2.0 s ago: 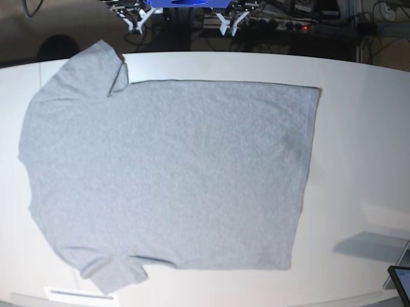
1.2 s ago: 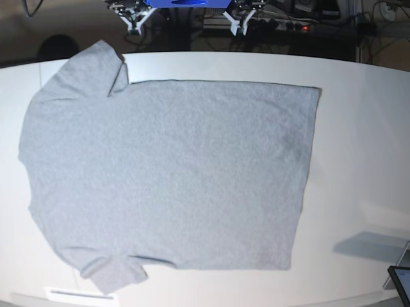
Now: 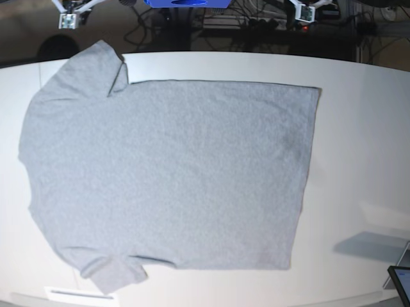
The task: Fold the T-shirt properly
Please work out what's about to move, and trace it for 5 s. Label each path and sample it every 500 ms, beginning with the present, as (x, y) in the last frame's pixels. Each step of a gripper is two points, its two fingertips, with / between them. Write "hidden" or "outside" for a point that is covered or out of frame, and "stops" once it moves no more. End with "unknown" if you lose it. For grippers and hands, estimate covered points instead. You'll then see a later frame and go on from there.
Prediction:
robot's left gripper: (296, 25)/(296, 25) (330, 75)/(330, 75) (347, 85)/(347, 85) (345, 84)/(345, 84) (345, 85)/(345, 85) (342, 83)/(341, 83) (342, 80)/(341, 80) (342, 80)/(342, 80) (342, 80)/(342, 80) (349, 86)/(335, 85) (346, 84)/(331, 87)
robot's right gripper: (73, 26)/(73, 26) (31, 81)/(30, 81) (21, 88)/(11, 86) (18, 77)/(9, 74) (28, 84)/(4, 78) (49, 95)/(23, 88) (54, 93)/(32, 83) (55, 107)/(36, 97) (57, 107)/(42, 100) (54, 99)/(53, 98) (54, 99)/(53, 98)

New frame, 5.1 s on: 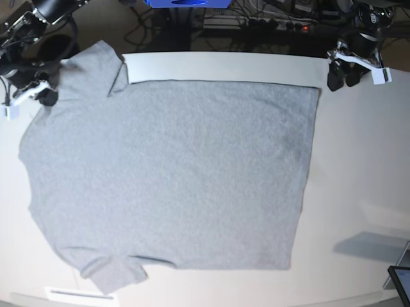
grey T-shirt: (163, 170) (163, 170) (163, 170) (163, 170) (162, 165) (160, 165) (160, 170) (160, 180) (161, 192) (163, 196) (164, 200)
robot's left gripper: (343, 84)/(328, 87) (321, 95)/(307, 98) (303, 107)/(290, 109) (293, 101)/(292, 101) (301, 103)/(300, 103) (317, 110)/(316, 110) (311, 120)/(310, 120) (312, 136)/(311, 136) (319, 156)/(318, 157) (322, 167)/(321, 168) (321, 170)/(320, 170)
robot's right gripper: (54, 98)/(53, 98) (54, 98)/(54, 98) (54, 98)/(54, 98) (54, 98)/(54, 98) (42, 93)/(41, 93) (44, 113)/(44, 113) (26, 125)/(26, 125) (20, 142)/(20, 142) (25, 163)/(24, 163) (28, 180)/(28, 180) (45, 188)/(45, 188)

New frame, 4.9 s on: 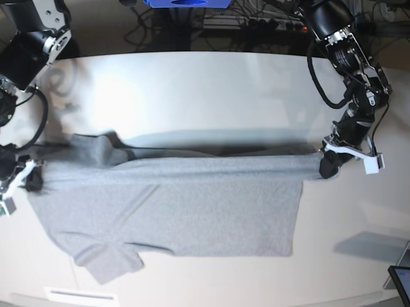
grey T-shirt: (164, 200) (163, 200) (163, 200) (163, 200) (163, 200) (163, 200) (163, 200) (163, 200) (163, 200) (163, 193) (164, 189)
robot's left gripper: (322, 173)/(322, 173) (307, 179)/(306, 179) (305, 183)/(304, 183) (321, 191)/(288, 194) (317, 161)/(312, 160) (324, 177)/(305, 175) (305, 175)/(286, 171) (298, 164)/(280, 161) (299, 164)/(281, 161) (301, 155)/(283, 150) (310, 161)/(292, 156)
robot's right gripper: (39, 187)/(38, 187) (51, 185)/(50, 185) (44, 181)/(44, 181) (49, 190)/(22, 191) (46, 164)/(19, 173) (77, 165)/(51, 181) (66, 167)/(40, 178) (65, 157)/(39, 164) (71, 154)/(46, 161) (67, 146)/(42, 153) (48, 153)/(22, 162)

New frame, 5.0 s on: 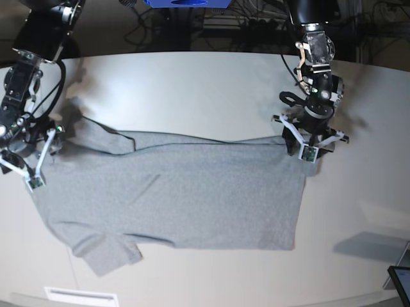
grey T-shirt: (164, 189) (164, 189) (164, 189) (164, 180) (165, 167) (164, 154) (163, 150) stops
robot's left gripper: (309, 158)/(291, 153) (295, 169)/(295, 169) (288, 162)/(288, 162) (292, 145)/(292, 145) (297, 126)/(297, 126) (297, 107)/(297, 107) (306, 110)/(305, 110) (309, 121)/(309, 121) (310, 128)/(305, 126) (308, 134)/(303, 132) (307, 134)/(302, 133)
robot's right gripper: (49, 152)/(22, 161) (44, 171)/(43, 171) (59, 154)/(59, 154) (57, 140)/(56, 140) (54, 122)/(53, 122) (51, 114)/(51, 114) (44, 110)/(44, 110) (30, 124)/(30, 124) (21, 69)/(1, 68) (43, 80)/(22, 82) (48, 71)/(27, 73)

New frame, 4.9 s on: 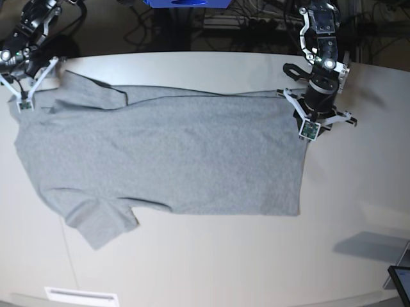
robot's left gripper: (307, 135)/(302, 133) (306, 126)/(301, 124) (306, 128)/(301, 126) (306, 127)/(301, 125) (306, 126)/(301, 124) (306, 126)/(301, 124) (307, 126)/(302, 124) (307, 126)/(302, 124) (306, 126)/(301, 124) (307, 121)/(302, 119) (328, 105)/(323, 104)
robot's right gripper: (44, 70)/(23, 72) (62, 74)/(41, 76) (62, 71)/(42, 71) (74, 67)/(55, 67) (78, 68)/(63, 66) (74, 76)/(61, 72) (74, 77)/(67, 74) (69, 71)/(69, 71) (64, 95)/(63, 95) (68, 130)/(67, 130) (58, 159)/(57, 159)

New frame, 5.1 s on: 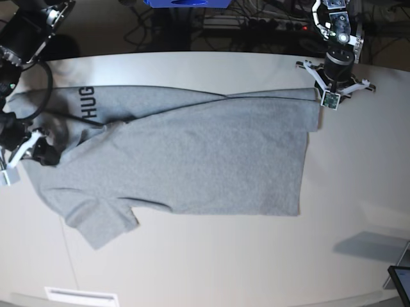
robot's left gripper: (329, 101)/(324, 100) (319, 95)/(314, 94) (318, 89)/(313, 87) (318, 87)/(313, 86) (316, 88)/(311, 86) (303, 95)/(284, 94) (333, 83)/(322, 89) (335, 92)/(325, 99) (326, 98)/(318, 105) (323, 105)/(314, 111) (311, 109)/(301, 115)
robot's right gripper: (54, 163)/(54, 163) (49, 180)/(48, 180) (55, 189)/(55, 189) (55, 190)/(54, 190) (66, 185)/(45, 187) (74, 136)/(48, 148) (70, 120)/(44, 130) (71, 114)/(45, 125) stops

